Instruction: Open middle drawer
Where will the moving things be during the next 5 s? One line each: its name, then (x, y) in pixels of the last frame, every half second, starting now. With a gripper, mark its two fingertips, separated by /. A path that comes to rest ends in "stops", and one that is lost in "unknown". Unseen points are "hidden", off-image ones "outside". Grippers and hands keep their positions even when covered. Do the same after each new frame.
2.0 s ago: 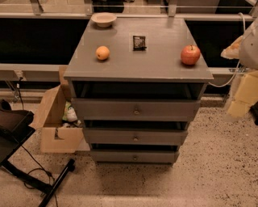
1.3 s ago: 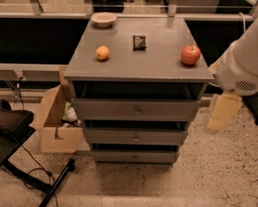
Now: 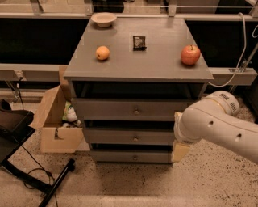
robot gripper: (175, 162)/(176, 114) (171, 164)/(173, 118) (168, 164)/(171, 119) (165, 161)/(165, 124) (163, 161)/(163, 127) (164, 161)/(164, 128) (163, 158)/(163, 127) (162, 157)/(162, 129) (161, 156)/(162, 130) (161, 151)/(161, 134) (161, 145)/(161, 137)

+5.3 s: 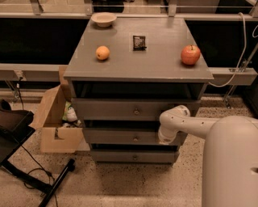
robot gripper: (160, 142)/(160, 139) (160, 142)/(160, 139) (160, 142)/(160, 139) (160, 148)/(161, 135) (160, 154)/(161, 131) (161, 159)/(162, 129) (160, 160)/(161, 127) (159, 156)/(160, 124) (160, 157)/(161, 125) (162, 156)/(161, 128) (162, 151)/(162, 133)

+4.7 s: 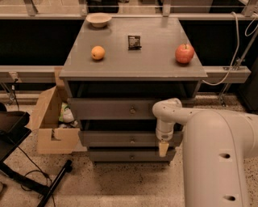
gray wooden drawer: (132, 133) (131, 134) (131, 135) (131, 138) (131, 140) (131, 141) (131, 143) (131, 144) (131, 144) (131, 145) (131, 148)
robot gripper: (162, 156)/(162, 129) (162, 149)/(162, 136) (163, 146)/(162, 138) (163, 147)/(163, 141) (165, 149)/(164, 143) (166, 151)/(166, 146) (167, 153)/(166, 147) (168, 162)/(167, 138) (168, 165)/(168, 135) (166, 169)/(166, 146) (166, 174)/(166, 158)

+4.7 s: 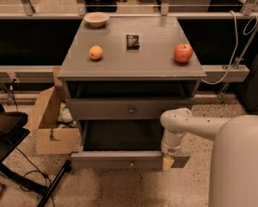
gray wooden drawer: (131, 145) (131, 150) (131, 152) stops
robot gripper: (166, 171)/(166, 150) (167, 175)/(167, 162) (168, 179)/(167, 165) (168, 181)/(167, 164) (168, 177)/(167, 167) (167, 188)/(167, 156) (166, 192)/(166, 151) (166, 193)/(167, 155) (166, 194)/(166, 161) (167, 194)/(167, 172) (168, 187)/(168, 182)

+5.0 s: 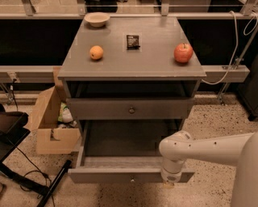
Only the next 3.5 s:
robot gripper: (168, 187)/(168, 182) (168, 187)/(168, 182) (168, 187)/(168, 182) (168, 187)/(168, 182) (168, 187)/(168, 182) (167, 194)/(167, 175) (168, 203)/(167, 166) (168, 205)/(168, 163)

